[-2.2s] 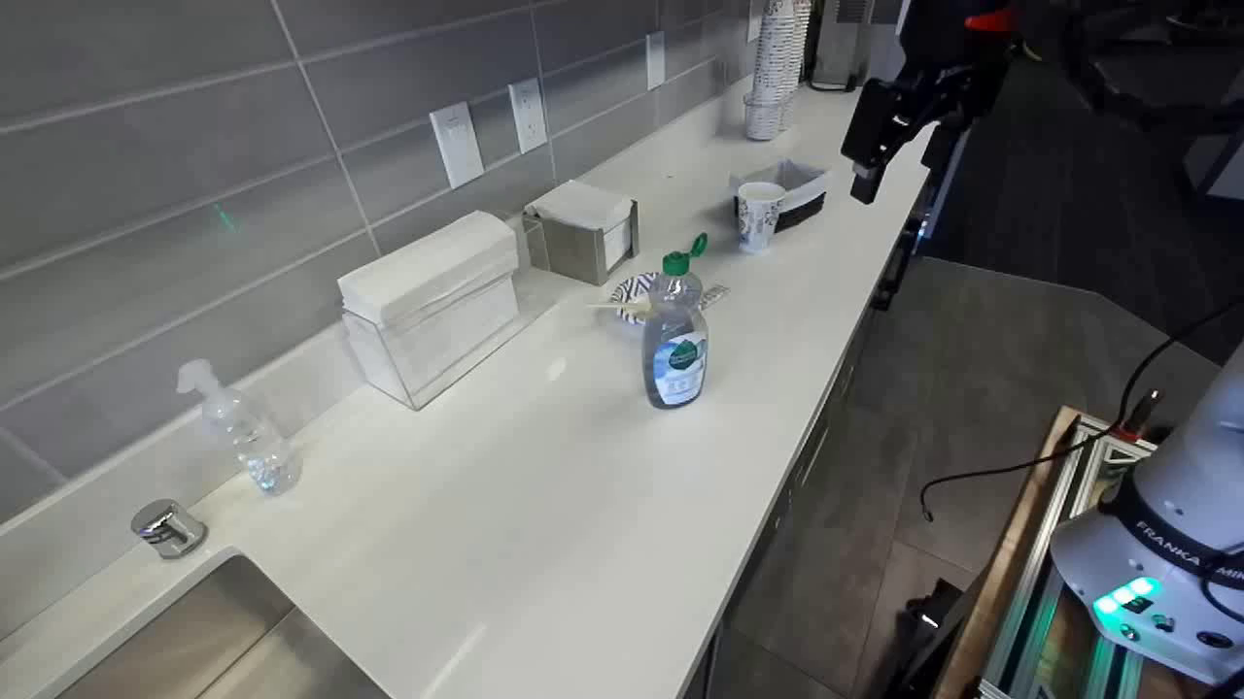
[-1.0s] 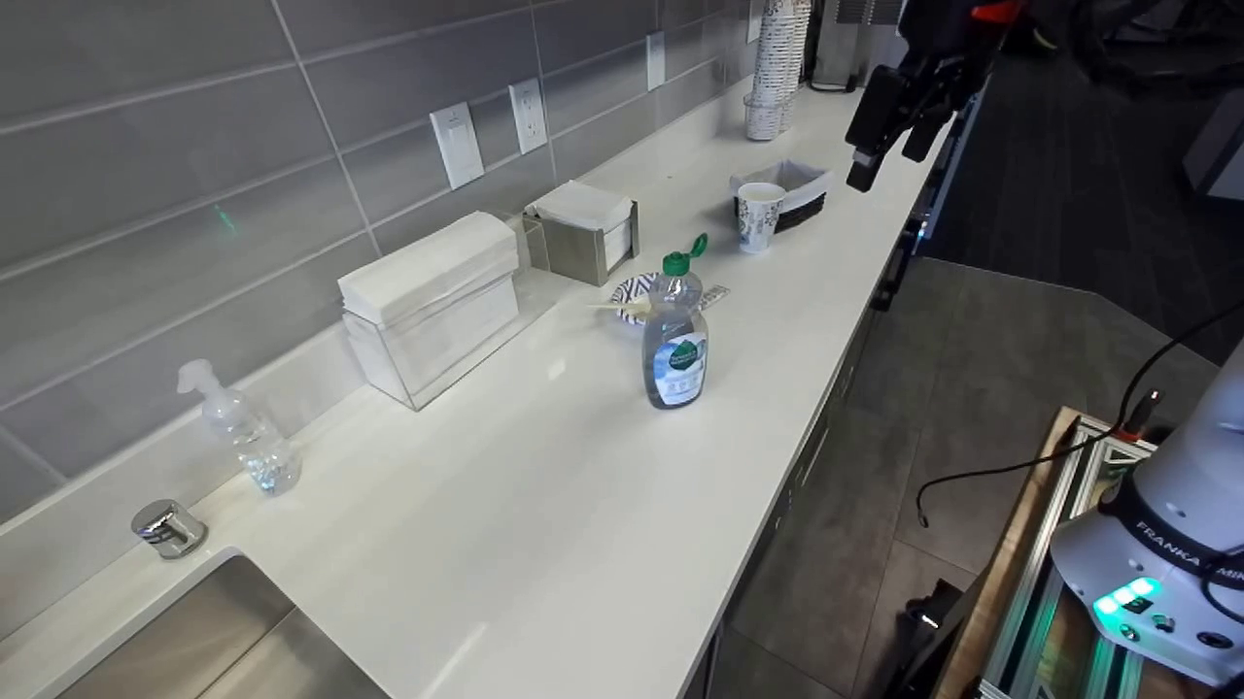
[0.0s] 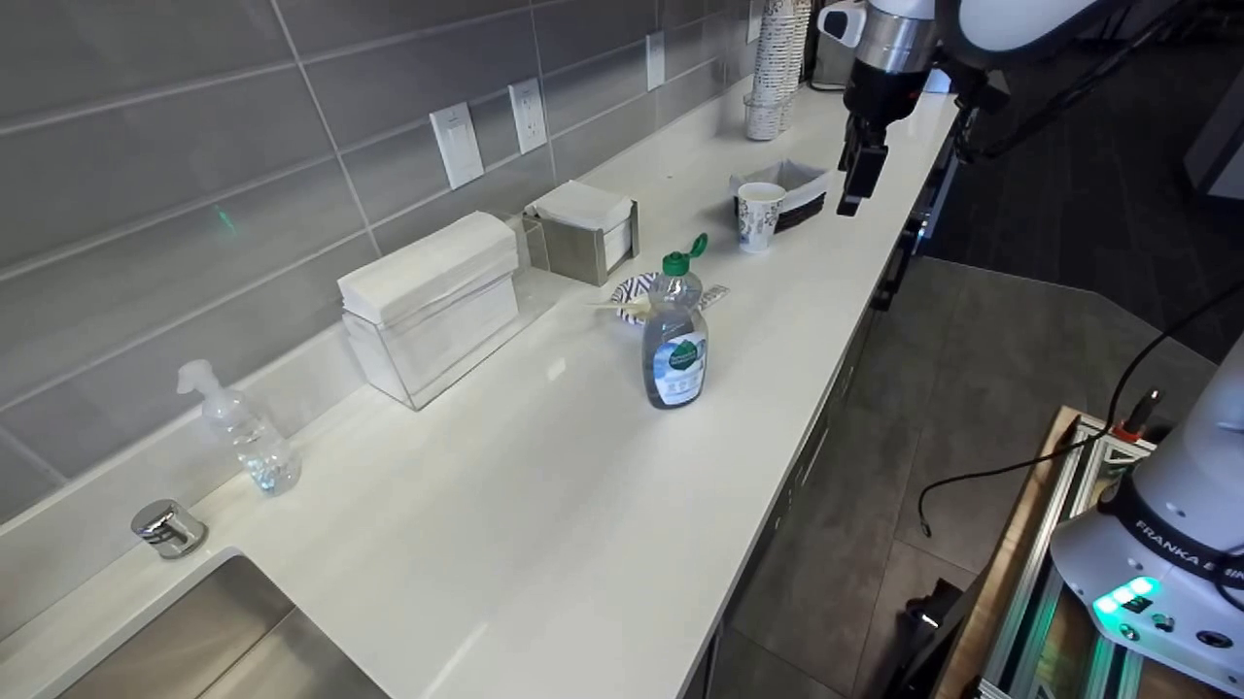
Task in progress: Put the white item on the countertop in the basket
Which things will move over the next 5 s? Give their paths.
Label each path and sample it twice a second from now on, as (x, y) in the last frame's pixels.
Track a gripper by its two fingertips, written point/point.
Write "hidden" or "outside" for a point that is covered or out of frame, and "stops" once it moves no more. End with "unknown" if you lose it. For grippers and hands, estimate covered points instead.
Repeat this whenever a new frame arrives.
gripper: (846, 170)/(847, 212) (845, 166)/(846, 208) (828, 169)/(840, 208) (789, 196)/(815, 229) (743, 221)/(774, 251) (716, 243)/(747, 273) (709, 252)/(740, 281) (707, 259)/(739, 287) (710, 265)/(740, 290) (710, 277)/(729, 293) (707, 282)/(720, 293)

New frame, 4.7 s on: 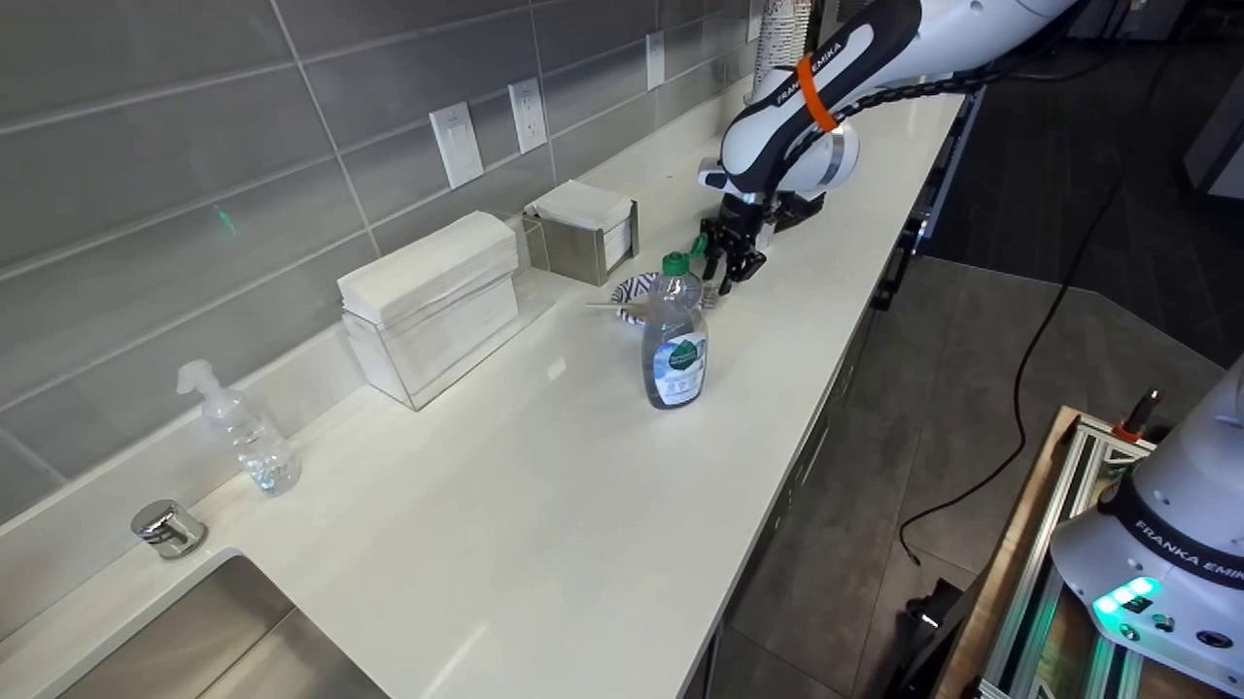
gripper: (707, 280)/(723, 293) (708, 284)/(720, 293) (716, 291)/(716, 292) (714, 290)/(715, 290) (711, 266)/(712, 266) (715, 267)/(717, 268) (691, 264)/(716, 275) (674, 281)/(709, 293) (679, 285)/(711, 294) (695, 293)/(726, 298) (704, 294)/(720, 296)

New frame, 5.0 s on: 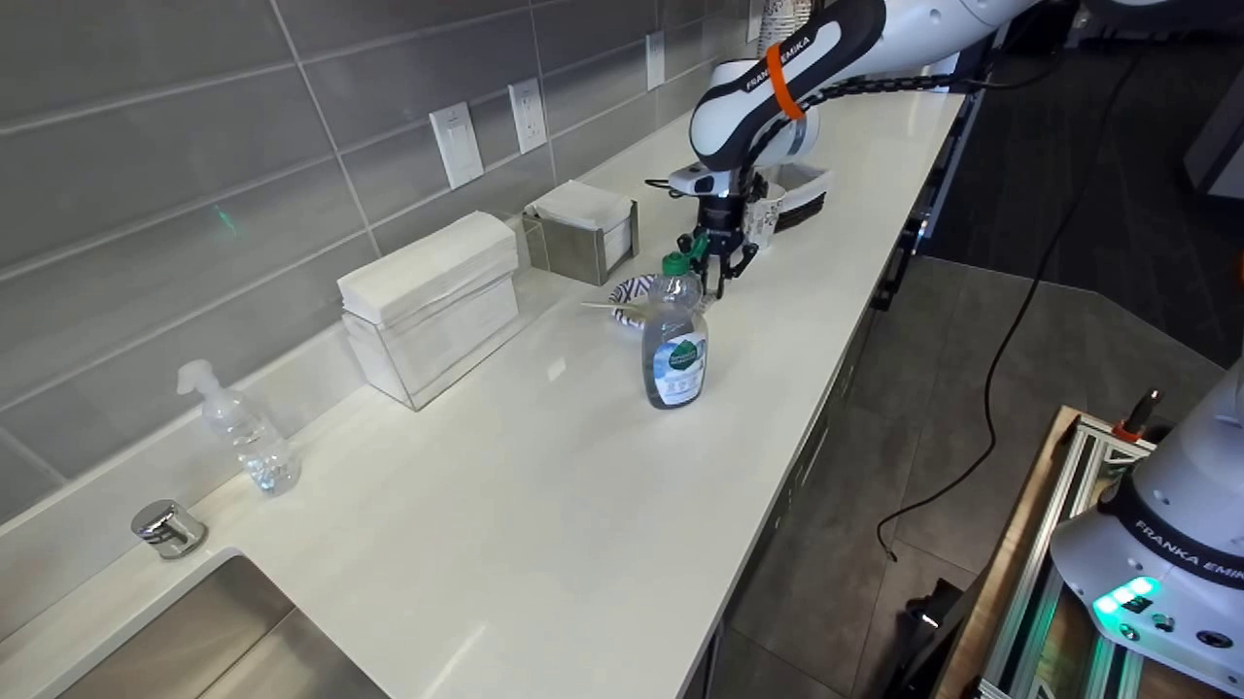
small white packet: (704, 295) (705, 297) (705, 299) (706, 292) (709, 254) (721, 226) (750, 185) (785, 148) (820, 130) (803, 123) hidden
gripper: (704, 294)/(720, 296) (705, 294)/(718, 296) (711, 295)/(712, 295) (710, 287)/(710, 287) (711, 243)/(711, 243) (724, 223)/(725, 224) (758, 181)/(758, 182) (799, 144)/(799, 144) (836, 133)/(836, 133) (825, 120)/(825, 120) (790, 129)/(787, 139)

